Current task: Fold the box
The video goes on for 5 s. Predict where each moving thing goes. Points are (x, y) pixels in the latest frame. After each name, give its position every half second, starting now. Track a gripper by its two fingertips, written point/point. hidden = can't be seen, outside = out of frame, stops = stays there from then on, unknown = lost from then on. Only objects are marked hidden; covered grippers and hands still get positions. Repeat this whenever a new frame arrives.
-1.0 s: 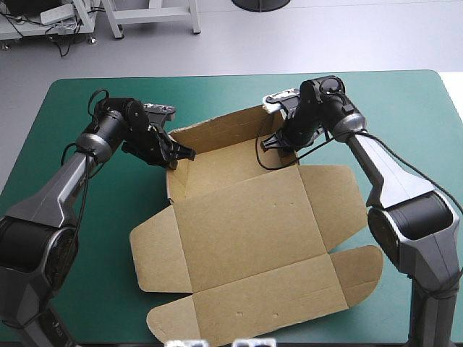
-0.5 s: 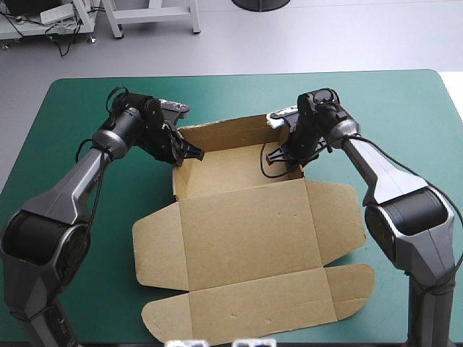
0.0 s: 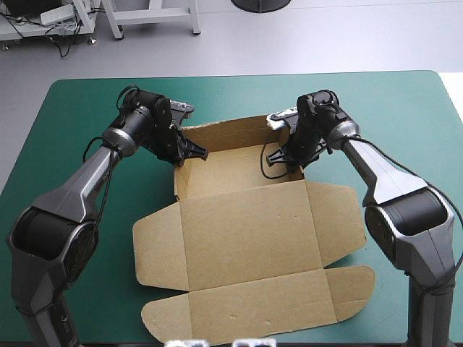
brown cardboard box: (249, 235) (249, 235) (249, 235) (249, 235) (248, 236) (295, 215) (355, 186) (375, 191) (388, 194) stops
left gripper: (184, 166)/(189, 163) (170, 141)/(184, 138) (148, 151)/(164, 154) (111, 218)/(121, 235) (101, 237)/(112, 255) (101, 240)/(113, 257) (114, 256)/(117, 261) (119, 260)/(122, 265) (122, 262)/(124, 266) (121, 259)/(123, 264) (117, 256)/(120, 260)
right gripper: (283, 166)/(289, 163) (282, 140)/(294, 144) (280, 127)/(297, 134) (276, 134)/(294, 140) (279, 156)/(287, 155) (320, 137)/(326, 135) (396, 122)/(402, 122) (419, 131)/(425, 130) (430, 122)/(440, 121) (425, 91)/(444, 89) (371, 76)/(386, 48)

